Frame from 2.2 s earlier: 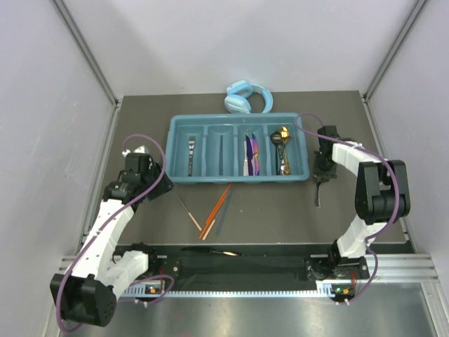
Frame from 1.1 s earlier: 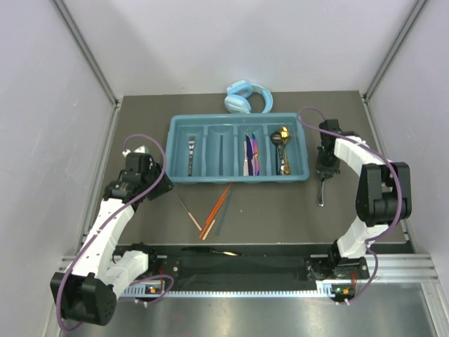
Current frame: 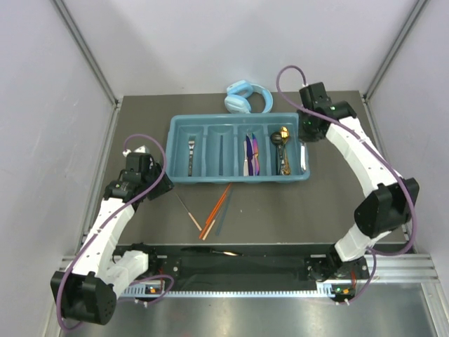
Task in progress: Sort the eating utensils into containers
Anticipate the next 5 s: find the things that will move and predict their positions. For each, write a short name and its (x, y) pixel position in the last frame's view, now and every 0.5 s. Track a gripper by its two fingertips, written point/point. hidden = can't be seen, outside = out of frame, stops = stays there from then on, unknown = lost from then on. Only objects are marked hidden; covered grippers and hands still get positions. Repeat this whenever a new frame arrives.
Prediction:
silver table knife: (302, 145) (270, 141) (259, 144) stops
metal chopstick with peach handle: (187, 210) (187, 210) (187, 210) (187, 210) (187, 210) (187, 210) (187, 210) (188, 210) (188, 209) (178, 202) (199, 155)
robot's left gripper: (164, 190)/(173, 185) (164, 190)/(173, 185) (163, 190)/(172, 185) (162, 190)/(171, 185) (163, 191)/(172, 186) (172, 200)/(181, 194) (181, 212)/(190, 206) (181, 215)/(189, 210) (190, 209)/(190, 209) (173, 205)/(173, 205) (197, 155)/(197, 155)
robot's right gripper: (303, 140)/(304, 140) (266, 138)/(267, 137) (257, 145)/(257, 145) (253, 150)/(253, 150) (258, 149)/(264, 149) (279, 147)/(287, 146) (291, 159)/(299, 159) (302, 162)/(311, 163) (300, 162)/(308, 162) (298, 163)/(306, 163) (296, 164)/(304, 164)

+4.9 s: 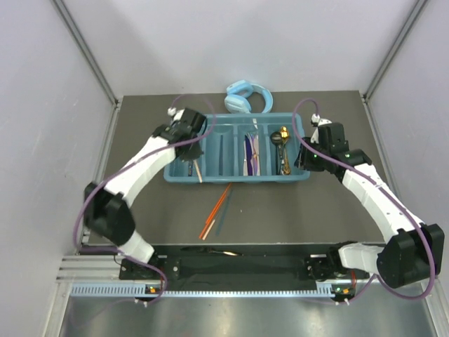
metal chopstick with peach handle: (194, 158) (223, 138) (222, 153) (223, 153) (223, 153) (223, 153) (224, 152) (224, 151) stops
orange chopstick: (217, 206) (217, 206) (217, 206) (217, 206) (217, 206) (217, 206) (217, 206) (217, 206) (217, 203) (215, 206) (205, 212)
orange chopstick: (213, 216) (213, 216) (213, 216) (213, 216) (213, 216) (213, 216) (213, 216) (213, 216) (213, 216) (214, 222) (216, 226)
robot's left gripper: (194, 157)/(194, 157) (222, 139)/(222, 139) (222, 157)/(222, 157) (217, 145)/(228, 146) (198, 158)/(210, 161) (197, 200)/(208, 202) (207, 209)/(217, 212) (209, 208)/(219, 212) (210, 208)/(219, 210) (213, 210)/(213, 210) (201, 221)/(201, 221)
robot's right gripper: (296, 164)/(304, 164) (296, 167)/(304, 167) (295, 170)/(303, 171) stops

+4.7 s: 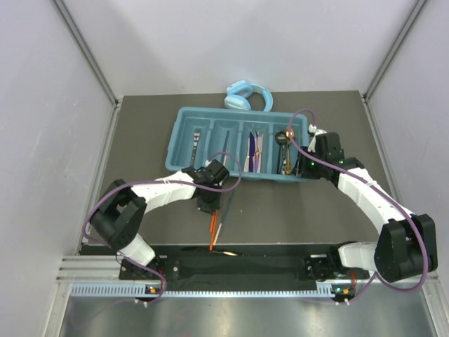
orange chopstick: (214, 208) (203, 204) (207, 177) (215, 151) (221, 150) (224, 150) stops
metal chopstick with peach handle: (222, 221) (222, 222) (222, 222) (222, 222) (222, 222) (222, 222) (222, 222) (222, 222) (222, 222) (223, 222) (232, 221)
robot's left gripper: (214, 214)/(214, 214) (199, 217)/(199, 217) (206, 176)/(206, 176) (215, 155)/(215, 155) (223, 139)/(224, 140) (207, 158)/(215, 159) (209, 216)/(217, 217) (215, 222)/(222, 223) (215, 222)/(221, 223) (219, 224)/(219, 224) (216, 222)/(216, 222)

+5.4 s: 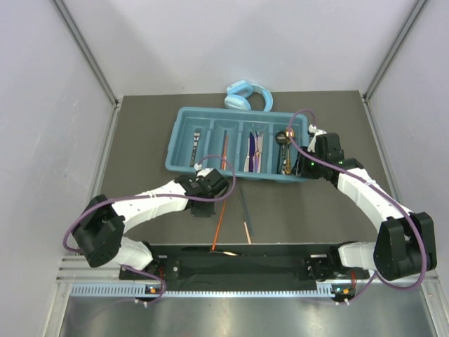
orange chopstick: (220, 225) (219, 225) (218, 225) (218, 225) (213, 200) (215, 151) (222, 137) (224, 145) (222, 149) stops
robot's left gripper: (206, 215)/(206, 215) (207, 221)/(216, 221) (215, 227)/(220, 228) (217, 229)/(217, 229) (211, 202)/(211, 202) (205, 151)/(205, 151) (225, 134)/(225, 134) (224, 148)/(227, 149) (220, 136)/(227, 136) (235, 193)/(242, 194) (240, 219)/(252, 221)

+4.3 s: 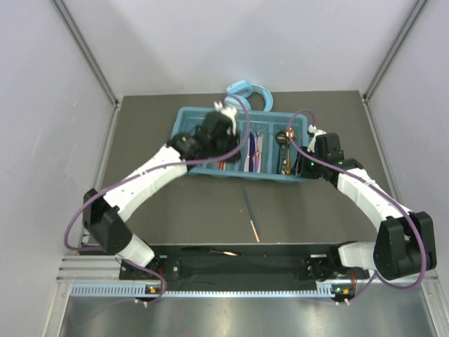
metal chopstick with peach handle: (251, 219) (251, 219) (251, 219) (250, 220) (246, 222) (238, 225) (238, 225) (237, 225) (236, 225) (225, 201) (210, 168)
dark blue chopstick: (250, 211) (250, 211) (250, 211) (250, 212) (248, 213) (243, 214) stops
robot's left gripper: (233, 157)/(240, 158) (235, 213)/(246, 215) (250, 223)/(261, 224) (252, 222)/(254, 223) (244, 227)/(245, 227) (215, 227)/(215, 227) (218, 223)/(225, 224) (232, 225)/(238, 226) (236, 226)/(236, 226) (219, 218)/(219, 218) (210, 168)/(210, 168)

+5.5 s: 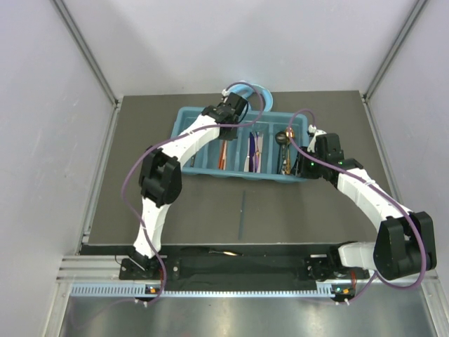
metal chopstick with peach handle: (224, 136) (224, 143) stops
dark blue chopstick: (242, 215) (242, 215) (242, 215) (242, 215) (242, 215) (242, 215) (230, 221) (228, 189) (227, 155) (226, 142) (224, 148)
robot's left gripper: (226, 138)/(226, 138) (222, 143)/(225, 143) (221, 141)/(228, 142) (228, 204)/(236, 207) (237, 211)/(245, 214) (243, 216)/(243, 216) (230, 222)/(230, 222) (225, 180)/(225, 180) (223, 138)/(223, 138) (223, 141)/(226, 142) (221, 151)/(226, 152)
robot's right gripper: (292, 172)/(299, 173) (292, 172)/(299, 173) (292, 172)/(299, 173) (292, 172)/(299, 172) (292, 172)/(299, 172) (292, 172)/(299, 172) (292, 172)/(299, 172) (292, 172)/(299, 172) (292, 172)/(299, 172) (293, 172)/(300, 172) (282, 161)/(291, 161)

